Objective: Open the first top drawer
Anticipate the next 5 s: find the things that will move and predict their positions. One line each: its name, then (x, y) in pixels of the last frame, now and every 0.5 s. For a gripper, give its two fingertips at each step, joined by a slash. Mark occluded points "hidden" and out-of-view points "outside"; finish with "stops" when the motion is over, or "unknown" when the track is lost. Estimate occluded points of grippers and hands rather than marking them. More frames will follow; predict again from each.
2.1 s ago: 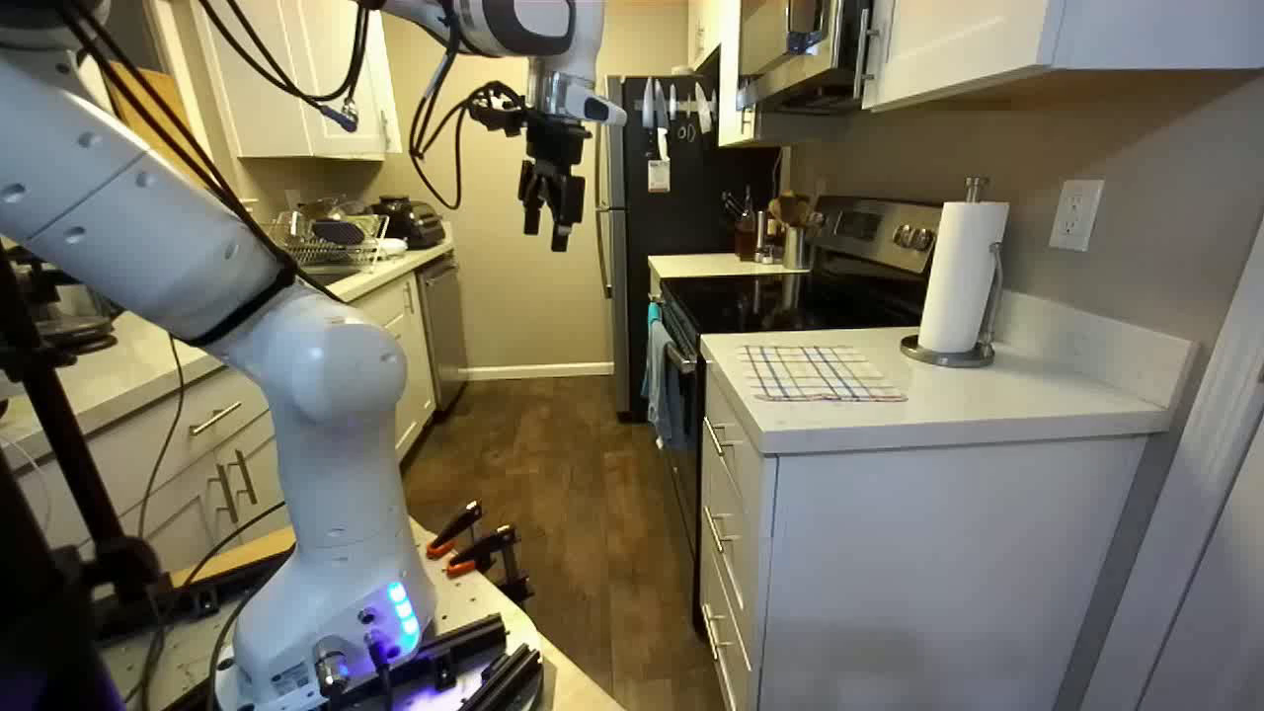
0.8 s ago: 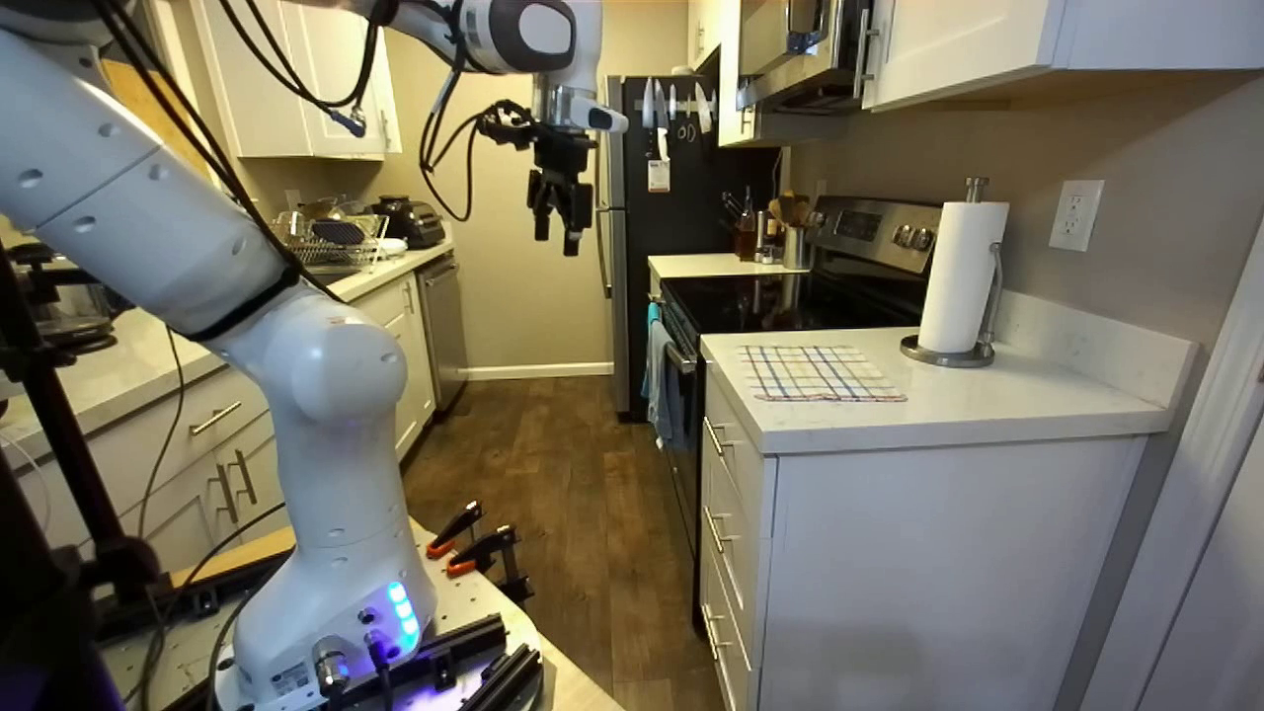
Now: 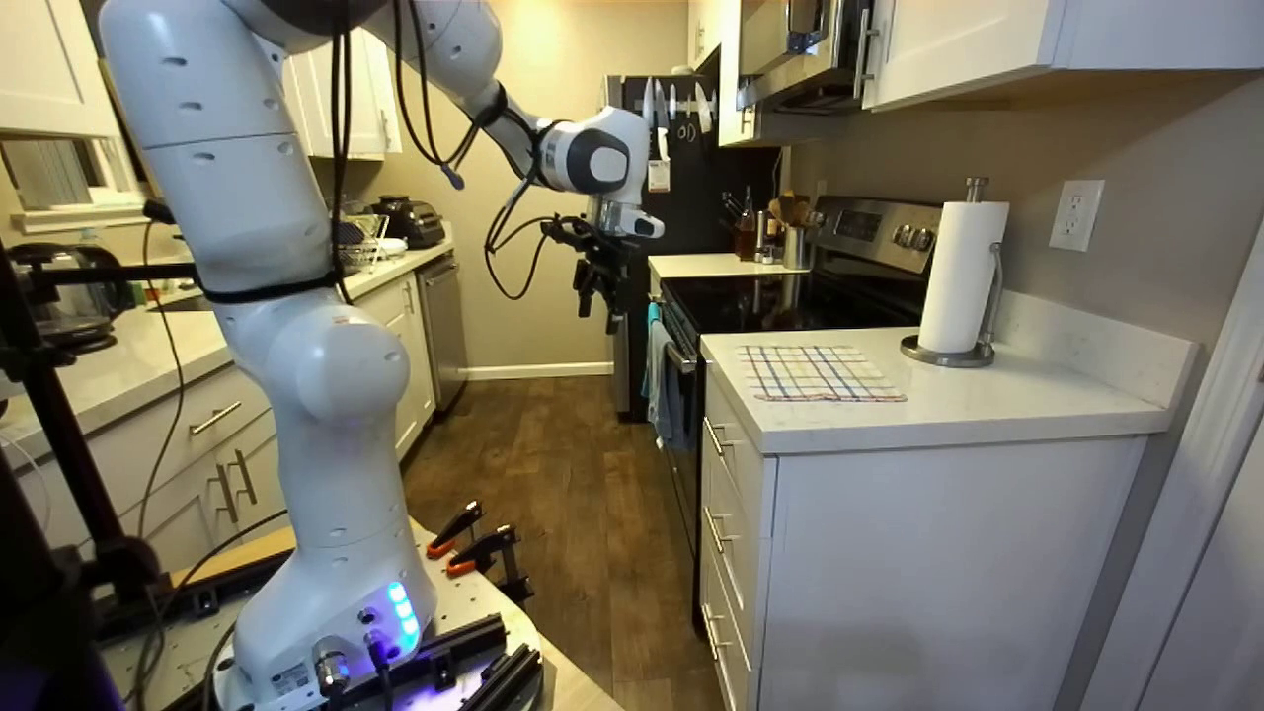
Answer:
gripper: (611, 334)/(585, 319) (613, 335)/(587, 320) (636, 335)/(607, 324) (671, 376)/(643, 367) (691, 386)/(662, 378) (711, 387)/(676, 392) (713, 391)/(677, 402) (713, 391)/(678, 402) (711, 393)/(676, 404) (704, 405)/(669, 420) (705, 408)/(672, 428)

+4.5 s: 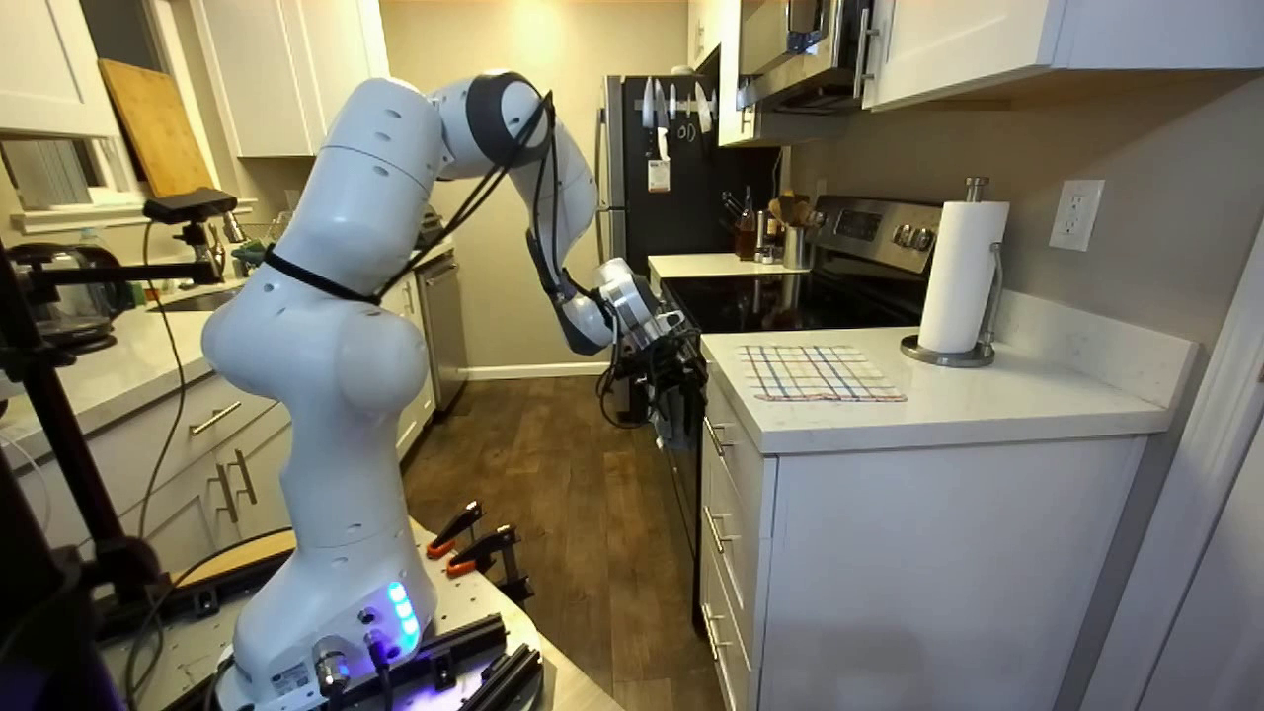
gripper: (705, 404)/(669, 419) (705, 408)/(671, 428) (718, 418)/(686, 439) (717, 432)/(683, 451) (716, 432)/(681, 449) (714, 429)/(678, 446) (712, 430)/(676, 446) (707, 430)/(669, 445) (703, 430)/(666, 447) (698, 430)/(662, 447) (667, 432)/(635, 453)

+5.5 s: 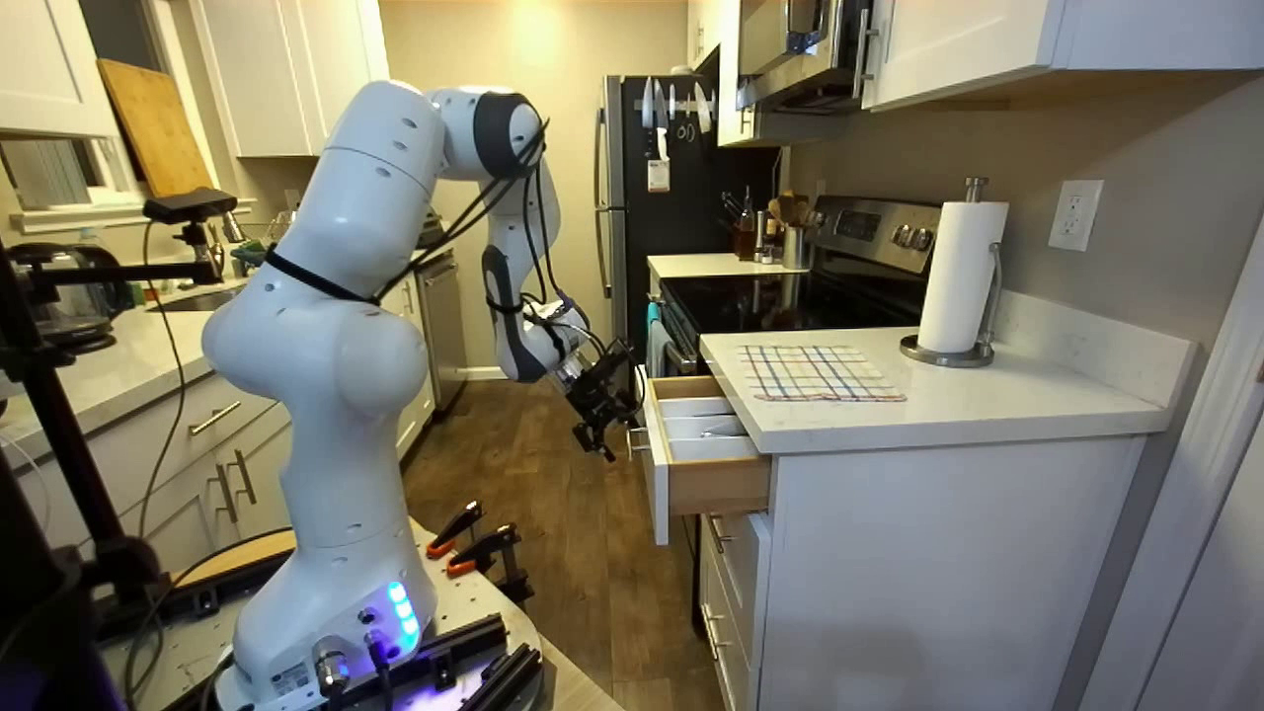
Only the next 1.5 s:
gripper: (641, 434)/(615, 460) (639, 433)/(618, 465) (629, 415)/(606, 445) (631, 384)/(604, 411)

